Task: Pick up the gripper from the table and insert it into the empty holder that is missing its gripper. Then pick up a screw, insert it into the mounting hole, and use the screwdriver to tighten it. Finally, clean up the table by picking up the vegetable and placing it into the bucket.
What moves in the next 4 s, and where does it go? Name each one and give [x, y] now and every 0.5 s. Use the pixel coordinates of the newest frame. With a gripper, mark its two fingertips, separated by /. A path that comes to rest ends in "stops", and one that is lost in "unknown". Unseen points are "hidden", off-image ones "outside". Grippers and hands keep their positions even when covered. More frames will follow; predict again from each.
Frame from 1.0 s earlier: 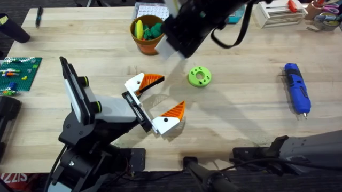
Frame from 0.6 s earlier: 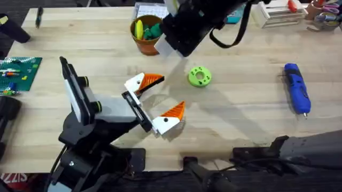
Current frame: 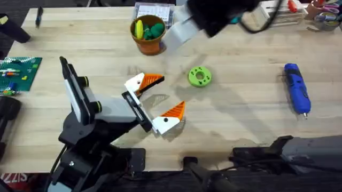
robot's right gripper: [173, 40]/[200, 21] [190, 55]/[216, 42] [183, 80]/[205, 69] [189, 84]/[211, 74] [194, 82]/[209, 73] [195, 83]/[205, 74] [197, 86]/[202, 81] [200, 81]/[200, 81] [201, 81]/[201, 81]

